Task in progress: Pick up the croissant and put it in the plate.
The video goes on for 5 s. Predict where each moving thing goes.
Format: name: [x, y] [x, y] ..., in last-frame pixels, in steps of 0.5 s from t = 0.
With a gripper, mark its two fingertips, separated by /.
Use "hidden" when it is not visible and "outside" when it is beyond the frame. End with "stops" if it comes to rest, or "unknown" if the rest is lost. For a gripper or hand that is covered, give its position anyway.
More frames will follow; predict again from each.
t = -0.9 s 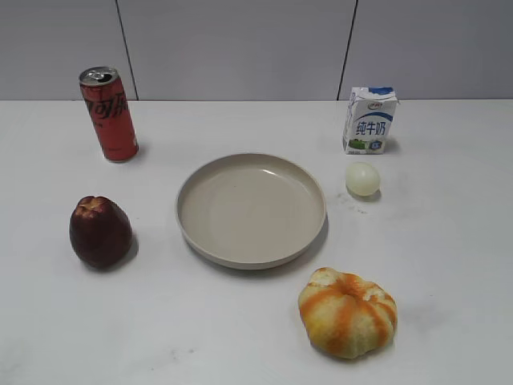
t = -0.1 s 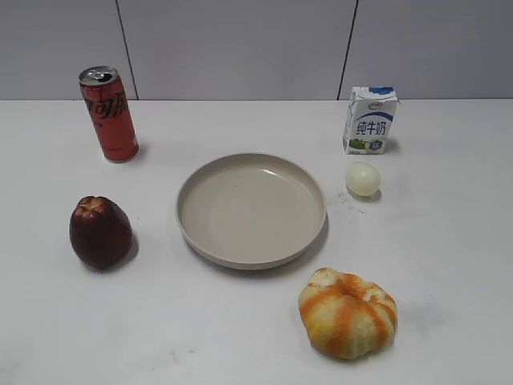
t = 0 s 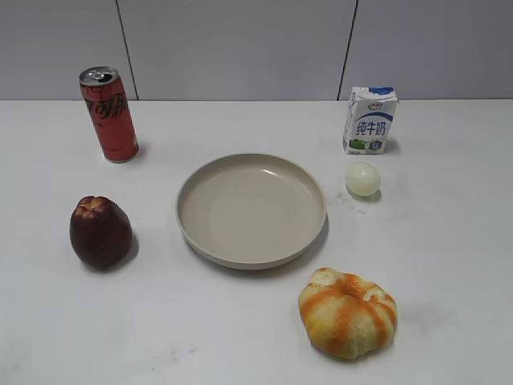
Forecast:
orange striped croissant: [348, 313] [348, 313] [348, 313] [354, 312] [294, 225] [247, 173] [251, 203] [252, 211] stops
robot's right gripper: outside [454, 259]/[477, 219] [350, 341]/[357, 292] [346, 327]/[347, 315] [309, 199]/[309, 188] [247, 190]/[246, 182] [252, 223]/[249, 190] [267, 154]/[278, 116] [441, 93]/[485, 79] outside outside

